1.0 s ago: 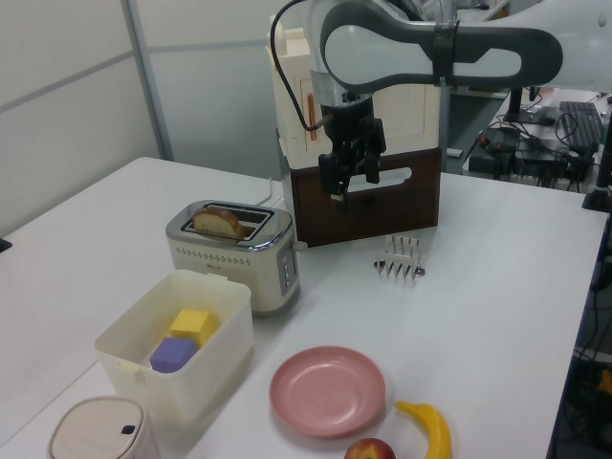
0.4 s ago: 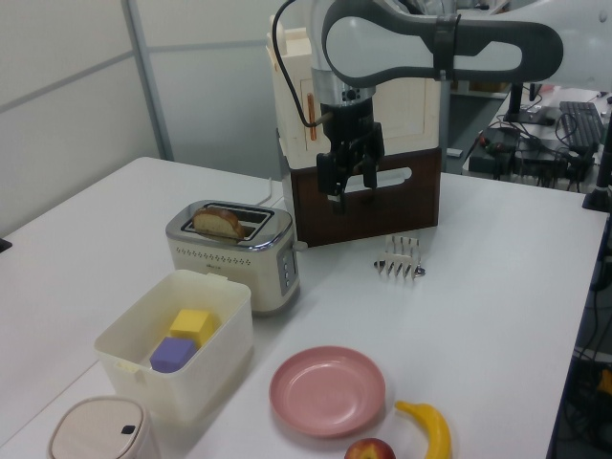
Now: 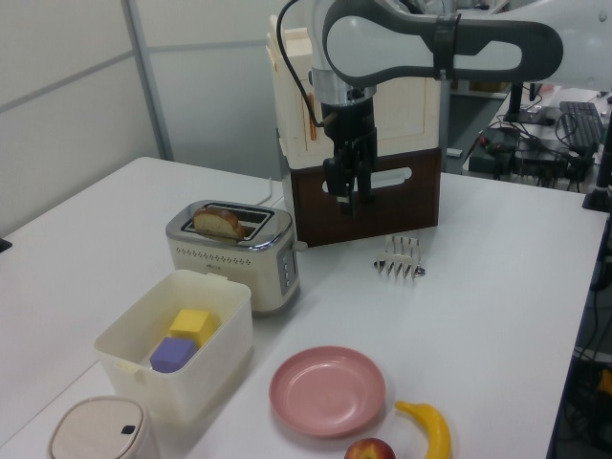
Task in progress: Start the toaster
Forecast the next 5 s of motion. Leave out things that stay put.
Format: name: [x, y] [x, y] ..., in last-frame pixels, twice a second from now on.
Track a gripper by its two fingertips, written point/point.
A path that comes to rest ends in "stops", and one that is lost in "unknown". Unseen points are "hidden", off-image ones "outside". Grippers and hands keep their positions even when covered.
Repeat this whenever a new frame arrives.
toaster lever: [300, 246] [300, 246] [300, 246] [300, 247] [301, 257] [302, 269] [302, 268] [301, 256] [300, 246] stops
slice of bread: [218, 226] [218, 226] [218, 226] [218, 226] [220, 233] [223, 240] [223, 239] [220, 232] [218, 226] stops
gripper: [365, 193]/[348, 212] [346, 209]/[346, 210] [320, 212]/[320, 212] [308, 227]/[308, 227] [307, 251]/[307, 252] [305, 262]/[305, 263] [305, 263]/[305, 263] [307, 251]/[307, 251] [315, 224]/[314, 224] [328, 215]/[328, 215] [345, 196]/[344, 197]

